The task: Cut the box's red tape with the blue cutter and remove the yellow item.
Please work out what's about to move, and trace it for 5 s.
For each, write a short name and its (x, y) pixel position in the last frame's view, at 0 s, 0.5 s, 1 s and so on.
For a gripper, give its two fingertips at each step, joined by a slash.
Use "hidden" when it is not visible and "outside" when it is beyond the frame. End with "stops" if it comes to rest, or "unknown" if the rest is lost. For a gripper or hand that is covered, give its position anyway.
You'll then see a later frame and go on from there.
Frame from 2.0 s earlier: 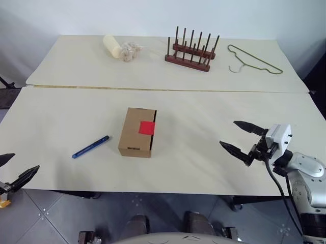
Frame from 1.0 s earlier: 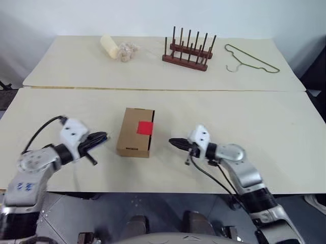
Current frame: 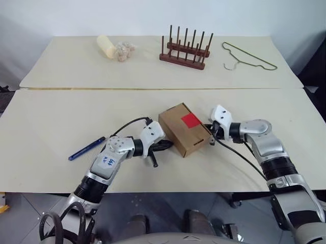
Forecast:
cardboard box with red tape: (185, 130) (186, 130) (181, 130) (186, 131) (181, 131) (178, 131) (180, 131) (185, 132) (186, 131) stops
blue cutter: (87, 148) (88, 148) (83, 151) (88, 148) (84, 150) (81, 153) (89, 156) (113, 163) (141, 170) (164, 176) (164, 176)
left gripper: (173, 143)/(173, 144) (142, 143)/(142, 144) (20, 156)/(34, 166) (10, 172)/(18, 180) (62, 156)/(69, 167) (75, 155)/(81, 164) (83, 160)/(86, 166) (106, 164)/(107, 169) (133, 170)/(133, 174) (155, 174)/(155, 178) (155, 174)/(155, 178)
right gripper: (202, 125)/(202, 127) (216, 114)/(214, 118) (219, 107)/(212, 133) (194, 121)/(191, 155) (201, 126)/(198, 159) (205, 126)/(200, 157) (205, 127)/(201, 159) (201, 141)/(200, 168) (191, 162)/(190, 175) (181, 178)/(180, 180) (171, 167)/(171, 169)

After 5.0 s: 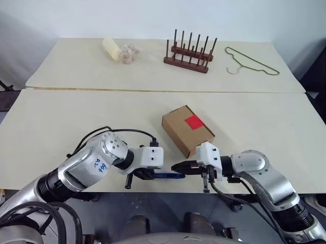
blue cutter: (164, 176) (164, 176) (164, 176) (164, 175) (164, 174) (164, 174) (164, 174) (164, 174) (171, 167) (181, 159) (183, 159)
left gripper: (155, 174)/(155, 178) (155, 174)/(155, 178) (155, 174)/(155, 178) (155, 173)/(155, 177) (155, 173)/(155, 177) (155, 173)/(155, 177) (155, 173)/(155, 177) (156, 172)/(156, 176) (162, 165)/(162, 169) (171, 156)/(171, 161) (173, 156)/(172, 161)
right gripper: (171, 167)/(171, 169) (176, 171)/(176, 173) (177, 173)/(178, 175) (165, 181)/(165, 184) (170, 175)/(171, 177) (173, 172)/(174, 175) (169, 172)/(170, 175) (172, 173)/(172, 178) (191, 165)/(189, 173) (195, 157)/(191, 163) (188, 158)/(186, 161)

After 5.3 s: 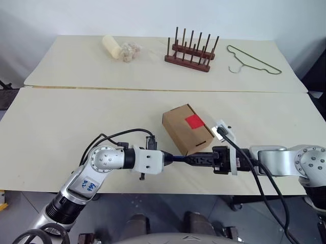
blue cutter: (183, 159) (184, 158) (185, 158) (242, 155) (246, 113) (222, 102) (214, 108) (212, 109) (213, 111) (214, 114) (217, 117)
left gripper: (174, 156)/(173, 161) (172, 150)/(172, 161) (170, 143)/(171, 161) (147, 130)/(150, 147) (176, 111)/(176, 115) (187, 115)/(187, 117) (187, 117)/(187, 118) (186, 119)/(186, 120) stops
right gripper: (184, 158)/(183, 160) (187, 158)/(186, 160) (191, 157)/(190, 159) (256, 155)/(255, 157) (257, 113)/(256, 116) (226, 101)/(225, 104) (217, 108)/(215, 110) (215, 108)/(214, 111) (216, 111)/(214, 114) (217, 114)/(215, 117) (220, 119)/(218, 123)

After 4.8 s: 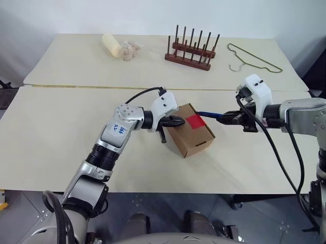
cardboard box with red tape: (188, 130) (189, 131) (190, 132) (191, 133) (191, 133) (191, 133) (189, 132) (188, 132) (188, 132) (180, 136) (173, 139)
blue cutter: (214, 115) (219, 120) (223, 125) (228, 133) (232, 141) (242, 133) (260, 114) (254, 120) stops
left gripper: (185, 121)/(185, 123) (186, 122)/(186, 123) (188, 123)/(188, 124) (189, 123)/(189, 125) (189, 123)/(189, 125) (188, 125)/(188, 126) (170, 126)/(170, 128) (143, 138)/(143, 139) (158, 134)/(158, 135) (164, 140)/(164, 142) (155, 140)/(155, 141)
right gripper: (218, 116)/(215, 119) (222, 122)/(220, 126) (228, 128)/(224, 133) (234, 136)/(229, 141) (238, 144)/(232, 150) (254, 136)/(248, 143) (263, 121)/(259, 124) (266, 117)/(253, 123) (216, 125)/(213, 127) (197, 134)/(196, 136) (194, 138)/(192, 141)

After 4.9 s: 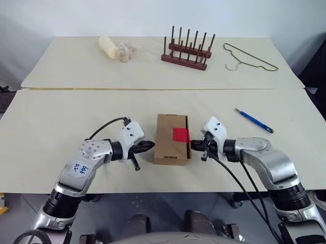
cardboard box with red tape: (173, 139) (174, 139) (174, 139) (175, 140) (176, 140) (178, 140) (179, 140) (179, 140) (177, 141) (175, 141) (172, 142)
blue cutter: (255, 120) (257, 121) (257, 121) (257, 122) (257, 123) (256, 122) (256, 122) (255, 122) (251, 122) (248, 121) (244, 124)
left gripper: (155, 143)/(155, 145) (156, 125)/(156, 127) (172, 132)/(172, 133) (171, 135)/(171, 137) (171, 138)/(171, 139) (171, 138)/(171, 140) (171, 139)/(171, 140) (170, 139)/(170, 141) (169, 140)/(169, 142) (168, 141)/(168, 142) (167, 143)/(167, 145)
right gripper: (190, 142)/(189, 144) (212, 124)/(205, 129) (188, 134)/(187, 136) (189, 136)/(188, 138) (192, 137)/(192, 139) (197, 135)/(197, 136) (202, 133)/(202, 134) (203, 134)/(203, 135) (194, 138)/(194, 139) (185, 143)/(184, 144) (182, 145)/(182, 146)

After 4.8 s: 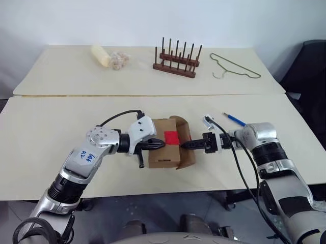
cardboard box with red tape: (171, 142) (175, 142) (215, 128) (224, 133) (226, 136) (227, 134) (228, 132) (226, 132) (217, 138) (206, 141) (201, 142)
blue cutter: (242, 124) (247, 125) (258, 123) (260, 123) (260, 123) (259, 122) (259, 122) (259, 123) (258, 122) stops
yellow plush toy: hidden hidden hidden hidden hidden hidden hidden (205, 139) (201, 145) (187, 149) (181, 150)
left gripper: (166, 143)/(166, 145) (169, 143)/(169, 145) (194, 133)/(194, 135) (193, 135)/(193, 136) (185, 136)/(185, 137) (210, 135)/(210, 137) (228, 137)/(228, 139) (207, 140)/(207, 142) (166, 148)/(168, 152) (132, 144)/(140, 153) (106, 138)/(120, 152)
right gripper: (181, 145)/(180, 146) (184, 145)/(184, 146) (228, 128)/(227, 130) (239, 126)/(238, 128) (243, 126)/(242, 128) (244, 124)/(244, 125) (245, 122)/(245, 123) (250, 124)/(250, 125) (248, 128)/(248, 130) (239, 126)/(238, 128) (250, 110)/(239, 120)

